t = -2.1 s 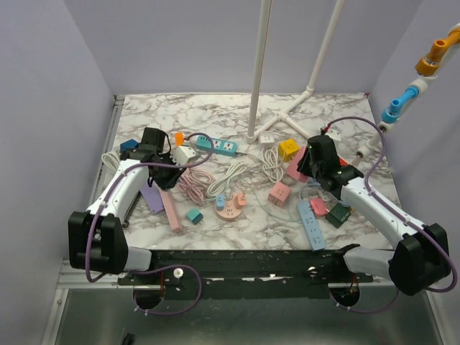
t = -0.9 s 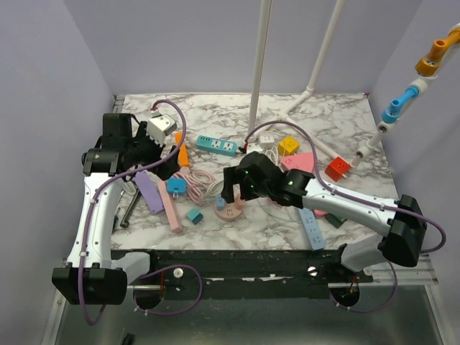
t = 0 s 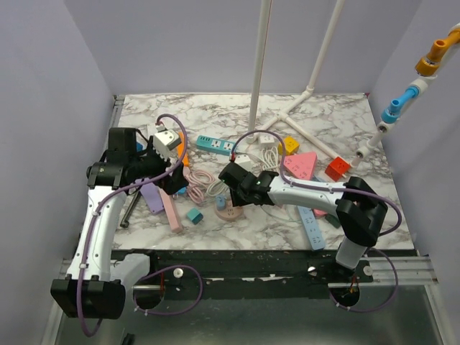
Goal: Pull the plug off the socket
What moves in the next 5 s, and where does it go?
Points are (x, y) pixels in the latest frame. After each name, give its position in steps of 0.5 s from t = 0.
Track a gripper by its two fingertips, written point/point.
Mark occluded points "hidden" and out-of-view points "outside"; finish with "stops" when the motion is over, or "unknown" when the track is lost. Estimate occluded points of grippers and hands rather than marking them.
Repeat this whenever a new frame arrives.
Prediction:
round pink socket: (229, 208) (229, 208) (228, 209) (227, 210) (226, 210) (225, 211) (222, 211) (220, 211) (221, 212) (222, 209) (223, 208)
light blue charger plug: (220, 202) (218, 203) (218, 205) (217, 206) (216, 207) (215, 208) (211, 208) stops
white bundled cord with plug: (226, 181) (226, 181) (220, 184) (219, 185) (217, 185) (216, 185) hidden hidden (211, 188) (212, 186) (214, 184)
robot's left gripper: (172, 165)/(189, 182) (199, 170)/(213, 188) (210, 166)/(223, 182) (214, 171)/(225, 185) (217, 177)/(226, 187) (223, 183)/(224, 185) (220, 181)/(222, 183) (216, 182)/(218, 184) (218, 186)/(220, 189) stops
robot's right gripper: (235, 200)/(243, 198) (234, 199)/(241, 197) (235, 199)/(242, 196) (233, 197)/(240, 193) (232, 196)/(240, 192) (230, 198)/(237, 193) (225, 195)/(233, 190) (217, 197)/(225, 192) (231, 188)/(240, 185) (282, 159)/(291, 160) (266, 163)/(293, 165)

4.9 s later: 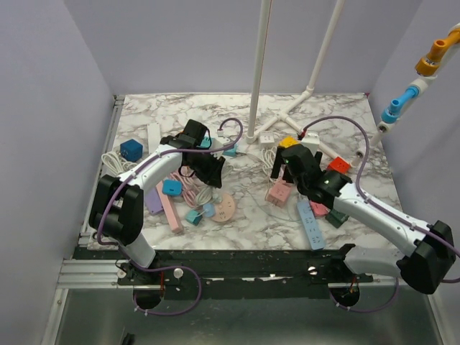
robot's left gripper: (219, 184)/(221, 186) (218, 180)/(221, 182) (217, 180)/(220, 182) (216, 179)/(219, 181) (216, 179)/(219, 180) (213, 177)/(216, 179) (211, 175)/(214, 177) (212, 176)/(215, 179) (213, 178)/(216, 180) stops
robot's right gripper: (275, 166)/(299, 169) (212, 206)/(238, 194) (201, 216)/(223, 203) (204, 215)/(216, 208) (206, 209)/(213, 205) (203, 206)/(210, 202) (200, 201)/(207, 197) (204, 204)/(211, 200) (203, 206)/(210, 202) (216, 205)/(223, 201) (210, 202)/(217, 199)

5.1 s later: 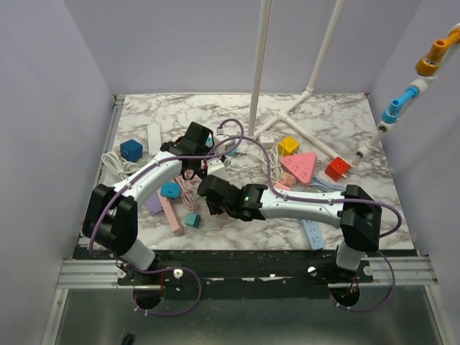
round pink socket: (220, 206) (221, 199) (223, 191) (223, 187) (222, 187) (224, 187) (225, 186) (226, 184) (226, 182) stops
robot's left gripper: (215, 177)/(218, 180) (214, 175)/(217, 178) (214, 161)/(217, 163) (215, 163)/(218, 165) (215, 163)/(217, 165) (205, 155)/(220, 165) (189, 147)/(197, 175) (210, 187)/(203, 216) (216, 183)/(212, 196) (216, 187)/(213, 194) (215, 187)/(212, 194)
robot's right gripper: (210, 201)/(217, 198) (208, 196)/(233, 188) (234, 203)/(254, 200) (224, 189)/(240, 189) (221, 189)/(228, 189) (225, 190)/(230, 190) (228, 180)/(235, 180) stops

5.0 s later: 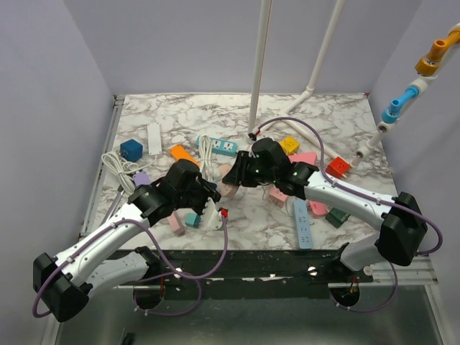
round pink socket: (228, 180) (245, 184) (247, 186) (248, 189) (248, 198) (247, 211) (250, 212) (254, 211) (254, 211) (252, 208) (246, 196)
light blue charger plug: hidden (211, 190) (212, 194) (215, 198) hidden hidden hidden (216, 201) stops
white bundled cord with plug: (206, 161) (226, 164) (226, 168) (226, 173) (226, 181) (226, 191) (240, 187) (253, 182) (254, 182) (253, 178) (242, 168)
orange power strip: (185, 158) (183, 163) hidden hidden hidden (185, 164) stops
robot's left gripper: (214, 187)/(212, 194) (209, 191)/(206, 197) (208, 196)/(199, 222) (211, 149)/(211, 179) (219, 155)/(210, 181) (225, 171)/(217, 179) (221, 173)/(220, 174) (230, 156)/(231, 179) (233, 179)/(241, 193) (241, 187)/(246, 196) (236, 177)/(237, 178)
robot's right gripper: (226, 179)/(234, 179) (244, 180)/(252, 180) (250, 181)/(258, 181) (248, 188)/(255, 186) (245, 189)/(252, 185) (234, 183)/(245, 176) (243, 184)/(257, 177) (262, 192)/(278, 190) (272, 181)/(288, 181) (272, 180)/(288, 180) (275, 178)/(291, 178)

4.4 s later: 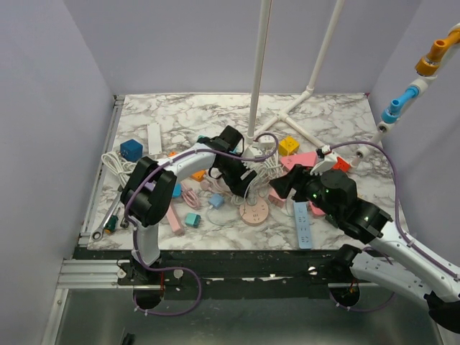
round pink socket: (254, 211) (248, 199) (242, 187) (233, 183) (229, 180) (226, 177) (224, 173) (224, 173) (228, 173) (230, 175) (232, 178)
white bundled cord with plug: (256, 181) (245, 171) (234, 160) (224, 155) (219, 150) (217, 146) (215, 142) (212, 144) (207, 145) (204, 148) (204, 151)
robot's left gripper: (240, 186)/(247, 197) (241, 187)/(241, 188) (225, 162)/(226, 163) (213, 157)/(213, 159) (208, 153)/(209, 155) (204, 151)/(205, 152) (201, 146)/(202, 148) (197, 136)/(212, 162) (203, 148)/(209, 181) (221, 152)/(218, 177) (220, 165)/(215, 179)
robot's right gripper: (271, 180)/(288, 180) (274, 178)/(290, 179) (274, 177)/(291, 178) (257, 177)/(275, 174) (248, 171)/(265, 166) (229, 174)/(242, 168) (221, 175)/(230, 172) (225, 177)/(230, 176) (222, 170)/(228, 169) (223, 180)/(229, 178) (226, 181)/(232, 180)

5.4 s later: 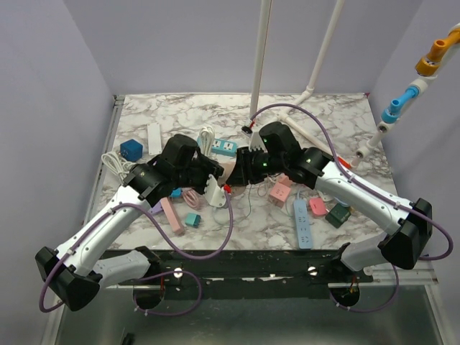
round pink socket: (233, 178) (233, 178) (228, 183) (230, 182) (237, 181) (260, 185) (265, 192) stops
light blue charger plug: hidden hidden (218, 201) (219, 201) (219, 201) (223, 205) (235, 208) stops
white bundled cord with plug: (206, 152) (204, 153) (197, 160) (203, 166) (206, 171) (219, 180) (225, 186) stops
orange power strip: hidden hidden (185, 167) (187, 167) (188, 166) (200, 165) stops
robot's left gripper: (216, 164)/(212, 177) (217, 163)/(215, 169) (213, 170)/(211, 175) (212, 180)/(210, 185) (209, 179)/(208, 184) (186, 153)/(186, 153) (184, 167)/(184, 168) (176, 155)/(191, 178) (136, 139)/(161, 146) (144, 160)/(166, 161) (142, 163)/(165, 164)
robot's right gripper: (227, 183)/(233, 181) (229, 183)/(235, 180) (226, 185)/(232, 182) (229, 184)/(236, 182) (235, 183)/(242, 180) (259, 185)/(267, 184) (262, 189)/(275, 189) (257, 164)/(280, 164) (298, 145)/(322, 152) (313, 149)/(338, 159) (320, 161)/(344, 170)

